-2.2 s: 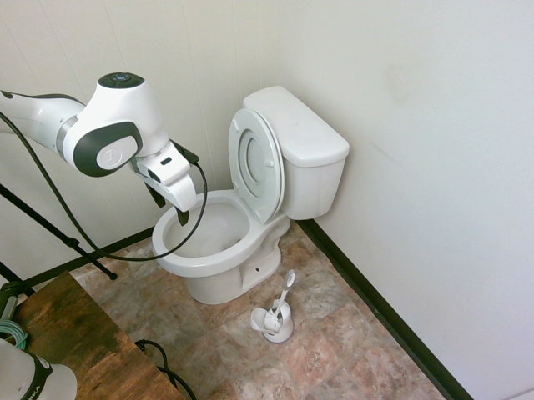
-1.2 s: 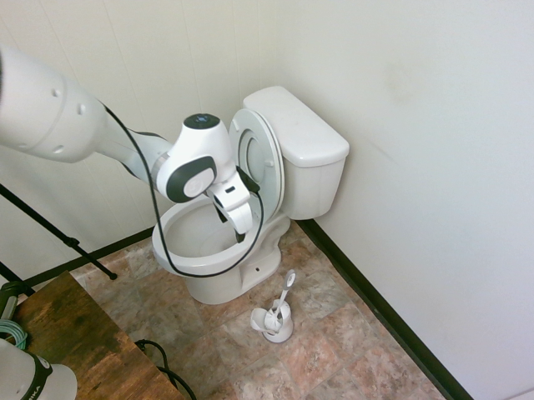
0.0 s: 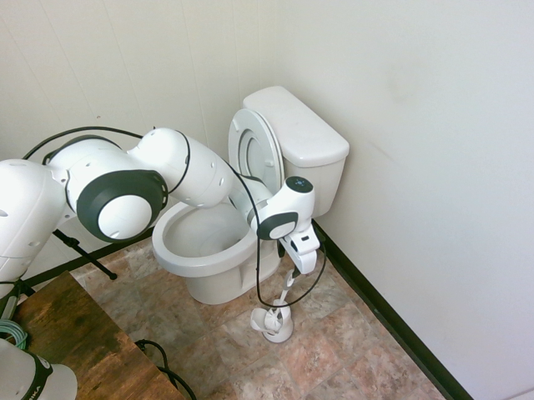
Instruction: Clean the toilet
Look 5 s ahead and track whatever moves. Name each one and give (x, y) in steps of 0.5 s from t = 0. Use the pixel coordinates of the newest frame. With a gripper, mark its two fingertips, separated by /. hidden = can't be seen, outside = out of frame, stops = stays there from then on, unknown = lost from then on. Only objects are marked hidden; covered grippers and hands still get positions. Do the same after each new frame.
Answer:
white toilet brush: (279, 302) (279, 302) (279, 302) (279, 302) (279, 302) (279, 303) (279, 304) (277, 306) (274, 309) (269, 305) (263, 300)
robot gripper: (295, 277)/(281, 258) (296, 283)/(283, 263) (298, 288)/(285, 268) (296, 288)/(285, 271) (293, 287)/(285, 274) (290, 286)/(285, 276) (289, 286)/(286, 279) (284, 292)/(281, 286) (277, 301)/(275, 295) (267, 297)/(265, 290) (257, 288)/(254, 282)

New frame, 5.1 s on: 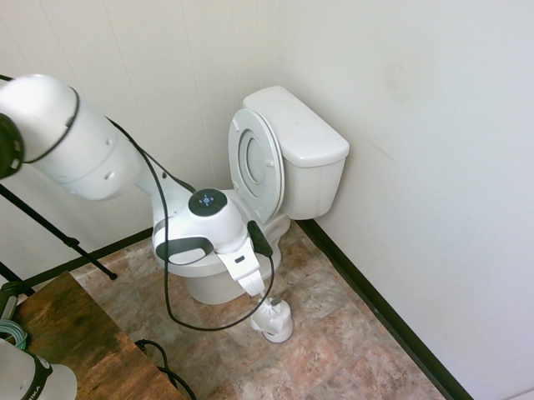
white toilet brush: (261, 299) (235, 264) (209, 230) (180, 219) (167, 197) (181, 193) (204, 196) (217, 200) (221, 204) (211, 207) (205, 210)
robot gripper: (254, 286)/(251, 279) (222, 244)/(220, 237) (190, 202)/(189, 196) (163, 188)/(163, 182) (150, 165)/(150, 159) (165, 160)/(166, 154) (192, 162)/(193, 157) (208, 167)/(209, 162) (214, 170)/(214, 165) (202, 172)/(202, 167) (187, 178)/(188, 173)

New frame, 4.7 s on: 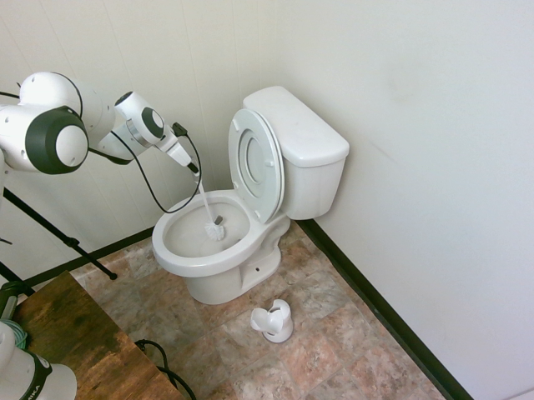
white toilet brush: (208, 208) (202, 211) (185, 220) (195, 231) (221, 231) (230, 218) (208, 205) (188, 195) (204, 207) (220, 219) (237, 236)
robot gripper: (197, 173)/(198, 168) (182, 181)/(183, 176) (164, 198)/(164, 193) (180, 212)/(181, 207) (209, 212)/(210, 207) (219, 192)/(221, 187) (193, 178)/(194, 173) (169, 166)/(170, 161) (184, 180)/(185, 174) (200, 195)/(200, 187) (218, 213)/(218, 204)

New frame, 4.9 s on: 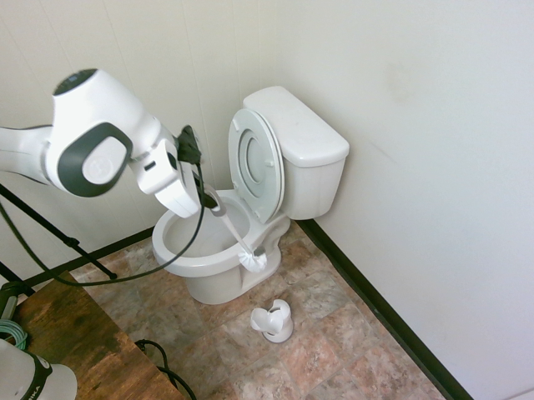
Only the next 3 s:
white toilet brush: (234, 230) (257, 270) (262, 293) (266, 299) (270, 303) stops
robot gripper: (214, 208)/(213, 198) (246, 246)/(245, 238) (259, 273)/(258, 266) (265, 284)/(264, 277) (270, 289)/(268, 282) (274, 289)/(273, 282) (276, 292)/(275, 285)

